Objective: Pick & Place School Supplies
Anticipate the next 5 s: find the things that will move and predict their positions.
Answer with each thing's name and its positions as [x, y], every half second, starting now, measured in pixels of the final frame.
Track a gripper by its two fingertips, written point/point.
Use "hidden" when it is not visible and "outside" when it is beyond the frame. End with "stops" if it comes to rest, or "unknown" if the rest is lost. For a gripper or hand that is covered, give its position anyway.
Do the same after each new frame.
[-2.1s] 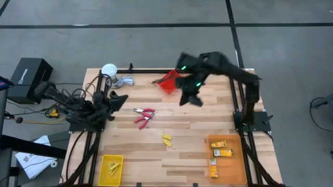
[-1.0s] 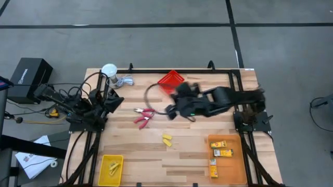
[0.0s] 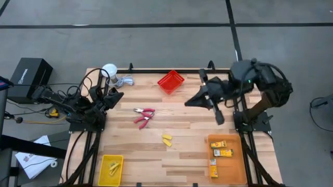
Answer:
robot's left gripper: [123, 93]/[123, 93] [122, 92]/[122, 92] [135, 99]/[135, 99] [139, 100]/[139, 100] stops
robot's right gripper: [185, 102]/[185, 102] [211, 96]/[211, 96] [193, 105]/[193, 105] [178, 124]/[178, 124] [165, 132]/[165, 132] [166, 136]/[166, 136] [167, 135]/[167, 135] [166, 136]/[166, 136] [167, 137]/[167, 137] [168, 135]/[168, 135] [164, 133]/[164, 133]

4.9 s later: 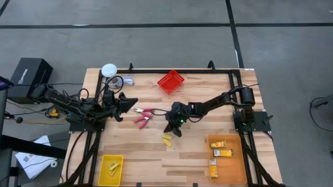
robot's left gripper: [138, 99]/[138, 99] [138, 100]/[138, 100] [138, 102]/[138, 102] [138, 103]/[138, 103] [139, 104]/[139, 104] [139, 104]/[139, 104] [139, 104]/[139, 104] [139, 104]/[139, 104] [140, 101]/[140, 101] [145, 102]/[145, 102] [145, 95]/[145, 99]
robot's right gripper: [164, 133]/[164, 133] [166, 138]/[166, 138] [163, 138]/[163, 138] [166, 136]/[166, 136] [168, 131]/[168, 131] [166, 132]/[166, 132] [165, 132]/[165, 132] [161, 123]/[161, 123] [167, 121]/[168, 120] [167, 130]/[170, 124] [156, 124]/[158, 120]

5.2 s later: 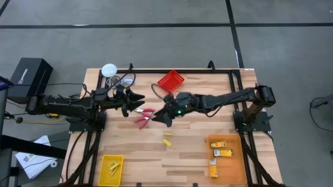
robot's left gripper: [145, 97]/[145, 102] [145, 100]/[144, 104] [145, 100]/[144, 104] [145, 100]/[144, 104] [145, 100]/[144, 104] [145, 100]/[144, 104] [145, 100]/[144, 104] [146, 104]/[146, 109] [146, 100]/[146, 105] [144, 95]/[146, 100] [144, 95]/[145, 100]
robot's right gripper: [152, 120]/[154, 115] [148, 111]/[149, 105] [147, 107]/[148, 100] [147, 107]/[148, 100] [147, 106]/[147, 98] [146, 105]/[146, 97] [146, 104]/[146, 96] [159, 108]/[161, 101] [173, 123]/[176, 116] [169, 136]/[171, 129] [168, 138]/[170, 132]

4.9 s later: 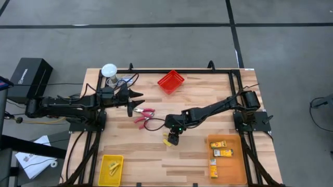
yellow eraser: [168, 134] [168, 134] [168, 134] [168, 134] [168, 134] hidden hidden hidden [178, 82] stops
robot's left gripper: [144, 95]/[145, 100] [143, 94]/[145, 100] [142, 90]/[144, 95] [142, 91]/[144, 96] [141, 91]/[143, 96] [141, 91]/[143, 96] [142, 90]/[144, 95] [142, 89]/[144, 94] stops
robot's right gripper: [168, 138]/[170, 132] [167, 136]/[169, 130] [167, 135]/[169, 129] [166, 137]/[168, 131] [166, 134]/[167, 131] [165, 124]/[165, 123] [174, 98]/[175, 97] [179, 85]/[179, 84] [177, 83]/[178, 82] stops

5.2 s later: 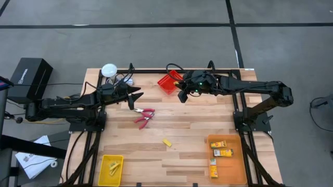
yellow eraser: [177, 83] [176, 83] [176, 83] [175, 82] [175, 82] [175, 82] [174, 81] [173, 83] [173, 83] [172, 82] [172, 79]
robot's right gripper: [176, 85]/[176, 84] [175, 84]/[175, 83] [175, 84]/[175, 83] [174, 83]/[174, 82] [174, 82]/[174, 82] [174, 82]/[174, 82] [173, 81]/[173, 81] [172, 83]/[172, 82] [171, 84]/[172, 84] [170, 83]/[171, 83] [170, 80]/[171, 79]

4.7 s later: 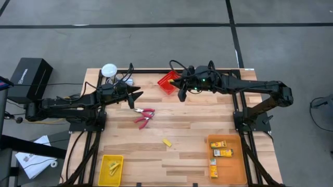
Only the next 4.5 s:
yellow eraser: [172, 81] [172, 78] [171, 77] [171, 77] [171, 77] [171, 78] [170, 92] [156, 118] [136, 120] [134, 92]
robot's left gripper: [141, 87]/[143, 91] [141, 87]/[143, 91] [141, 87]/[143, 91] [141, 87]/[143, 91] [141, 87]/[143, 91] [142, 90]/[144, 94] [142, 90]/[144, 93] [141, 87]/[142, 91] [137, 90]/[137, 94] [136, 89]/[136, 92]
robot's right gripper: [170, 82]/[171, 81] [170, 78]/[170, 77] [170, 78]/[170, 77] [169, 78]/[170, 77] [169, 77]/[170, 76] [170, 78]/[170, 78] [170, 92]/[170, 91] [153, 122]/[153, 121] [130, 124]/[130, 123] [133, 92]/[133, 92]

